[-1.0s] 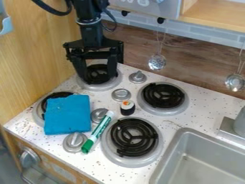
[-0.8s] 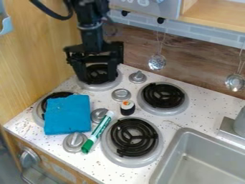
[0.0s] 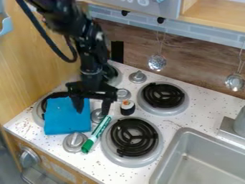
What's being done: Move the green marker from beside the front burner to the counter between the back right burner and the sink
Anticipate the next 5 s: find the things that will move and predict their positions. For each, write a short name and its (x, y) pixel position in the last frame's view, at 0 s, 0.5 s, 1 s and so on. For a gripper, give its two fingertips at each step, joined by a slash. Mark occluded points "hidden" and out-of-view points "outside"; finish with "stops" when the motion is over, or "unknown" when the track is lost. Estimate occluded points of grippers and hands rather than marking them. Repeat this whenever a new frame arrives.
green marker: (98, 132) (98, 132) (98, 132) (99, 132) (102, 127) (107, 120) (119, 116) (142, 116) (166, 116) (170, 114) (175, 113)
black robot gripper: (80, 113)/(105, 116) (86, 123)/(110, 126) (87, 129)/(110, 134) (94, 129)/(108, 132) (99, 123)/(110, 125) (103, 115)/(114, 116) (115, 111)/(126, 112) (138, 112)/(149, 113) (161, 113)/(172, 114) (165, 112)/(177, 113) (169, 111)/(181, 112)

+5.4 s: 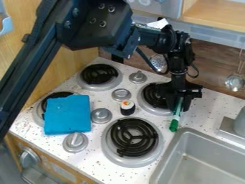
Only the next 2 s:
green marker: (178, 111) (182, 115) (185, 117) stops
black robot gripper: (172, 111)/(185, 111) (164, 111)/(184, 114) (155, 111)/(180, 114) (142, 111)/(168, 116) (131, 113)/(160, 119)

